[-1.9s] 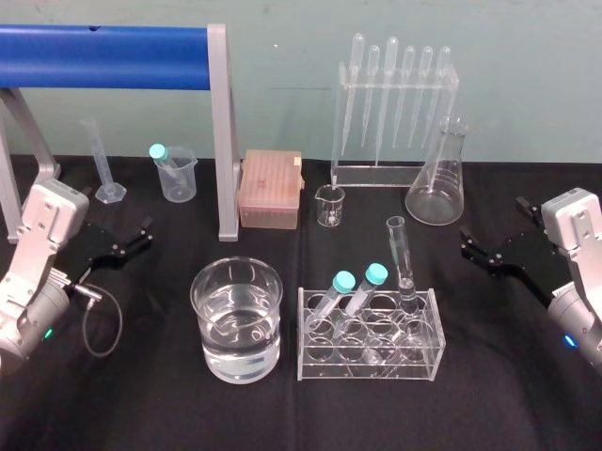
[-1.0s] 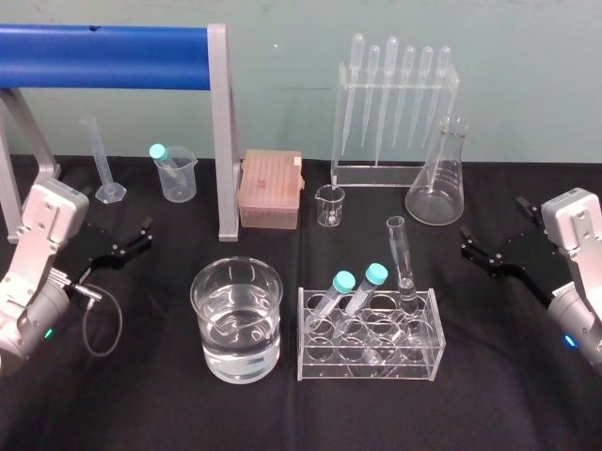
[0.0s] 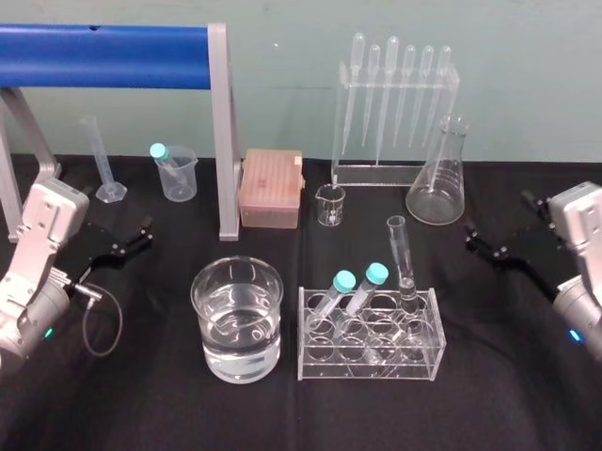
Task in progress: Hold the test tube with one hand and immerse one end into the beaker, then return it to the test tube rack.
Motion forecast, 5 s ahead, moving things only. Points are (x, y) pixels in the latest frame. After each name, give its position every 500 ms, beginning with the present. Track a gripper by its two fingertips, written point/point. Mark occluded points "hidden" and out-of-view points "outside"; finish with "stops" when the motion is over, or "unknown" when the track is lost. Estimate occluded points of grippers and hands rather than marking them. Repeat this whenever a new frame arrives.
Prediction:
glass test tube: (405, 284) (405, 284) (405, 284) (405, 284) (405, 284) (405, 284) (405, 284) (405, 284) (405, 284) (408, 274) (410, 264)
robot's right gripper: (465, 222)/(518, 197) (482, 135)/(533, 115) (415, 186)/(450, 145) (387, 237)/(416, 193) (378, 248)/(408, 209) (370, 257)/(398, 217) (368, 258)/(396, 217) (369, 255)/(395, 218) (375, 246)/(389, 227) (381, 242)/(388, 232) (382, 239)/(389, 229)

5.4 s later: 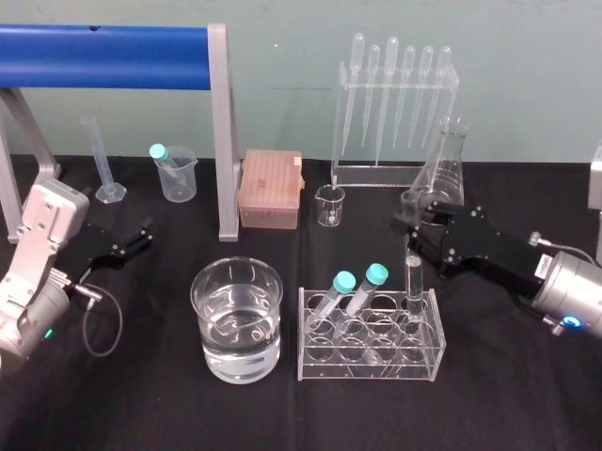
glass test tube: (412, 256) (409, 211) (405, 176) (403, 180) (406, 180) (406, 180) (406, 180) (405, 180) (384, 169) (344, 163) (258, 191)
robot's right gripper: (393, 216)/(399, 207) (407, 157)/(414, 148) (396, 130)/(403, 122) (393, 133)/(400, 125) (393, 133)/(400, 125) (393, 133)/(400, 125) (393, 133)/(400, 125) (393, 133)/(400, 125) (393, 133)/(400, 125) (338, 111)/(343, 101) (238, 146)/(240, 132)

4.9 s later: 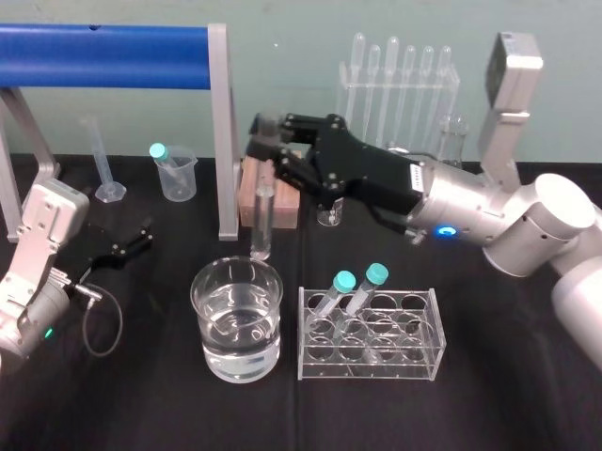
glass test tube: (264, 184) (232, 220) (229, 241) (226, 260) (226, 269) (227, 275) stops
robot's right gripper: (253, 136)/(255, 123) (211, 178)/(213, 164) (194, 210)/(195, 197) (195, 226)/(197, 213) (195, 237)/(197, 225) (197, 246)/(199, 234) stops

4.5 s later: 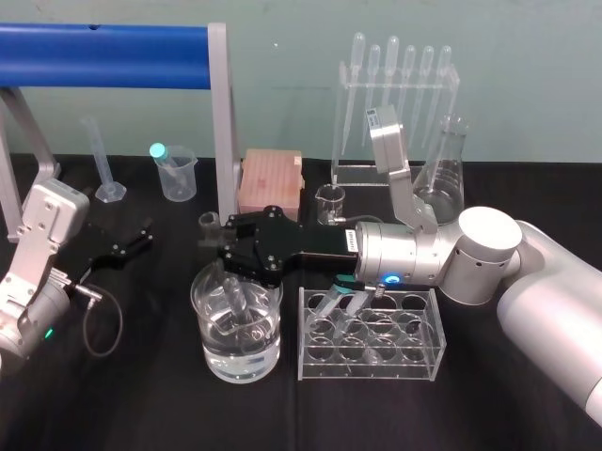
glass test tube: (228, 276) (228, 276) (228, 276) (228, 276) (228, 276) (228, 276) (228, 276) (228, 276) (228, 276) (229, 243) (230, 202)
robot's right gripper: (197, 245)/(199, 233) (197, 245)/(199, 233) (197, 245)/(199, 233) (197, 245)/(199, 233) (197, 245)/(199, 233) (197, 245)/(199, 233) (197, 245)/(199, 233) (197, 245)/(199, 233) (197, 245)/(199, 233) (196, 241)/(198, 230) (205, 175)/(207, 161)

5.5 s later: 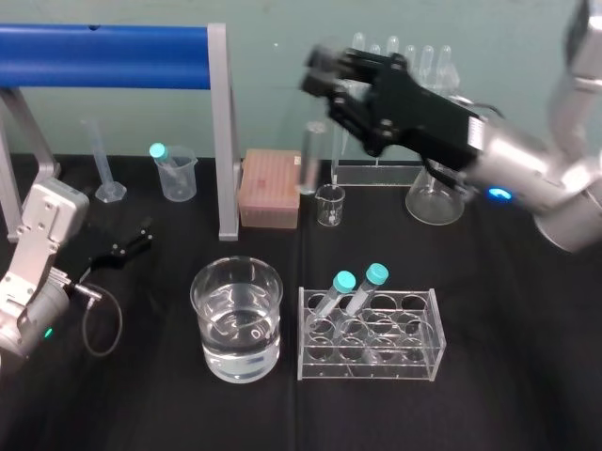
glass test tube: (318, 116) (418, 156) (438, 210) (425, 231) (416, 251) (405, 265) (402, 270) (403, 273) (404, 282) stops
robot's right gripper: (298, 72)/(302, 57) (421, 100)/(429, 89) (428, 157)/(435, 150) (413, 179)/(420, 171) (399, 205)/(406, 197) (383, 225)/(389, 217) (380, 229)/(386, 221) (375, 232)/(387, 215) (370, 240)/(393, 208) (389, 161)/(418, 116) (457, 162)/(507, 138)

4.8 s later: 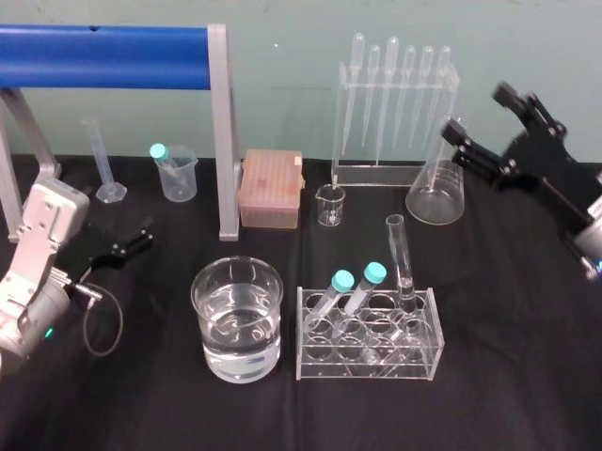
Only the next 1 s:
robot's right gripper: (442, 118)/(488, 83) (450, 219)/(497, 202) (452, 214)/(500, 196)

